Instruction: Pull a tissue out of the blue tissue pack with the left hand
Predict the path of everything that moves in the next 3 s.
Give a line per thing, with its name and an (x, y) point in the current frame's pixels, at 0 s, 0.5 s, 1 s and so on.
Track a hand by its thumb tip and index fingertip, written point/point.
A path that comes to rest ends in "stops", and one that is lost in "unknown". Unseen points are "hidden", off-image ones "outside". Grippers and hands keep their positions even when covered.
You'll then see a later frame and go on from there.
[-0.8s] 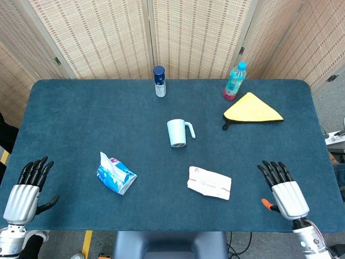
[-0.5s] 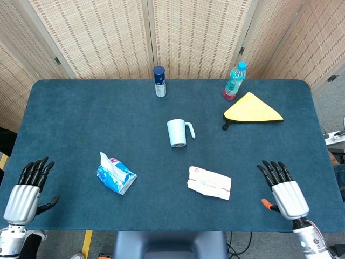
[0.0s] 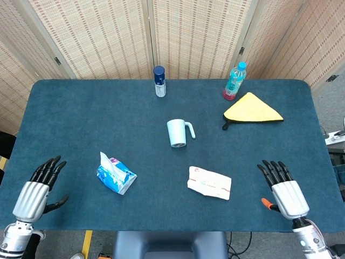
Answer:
white tissue: (109, 165) (109, 165) (109, 165) (109, 166) (111, 169) (116, 170) (101, 158)
left robot hand: (67, 196)/(65, 162) (88, 187)/(98, 155) (98, 184)/(111, 155) (107, 178)/(119, 155) (109, 168)/(112, 162) (108, 165)/(112, 160) (86, 152)/(90, 145)

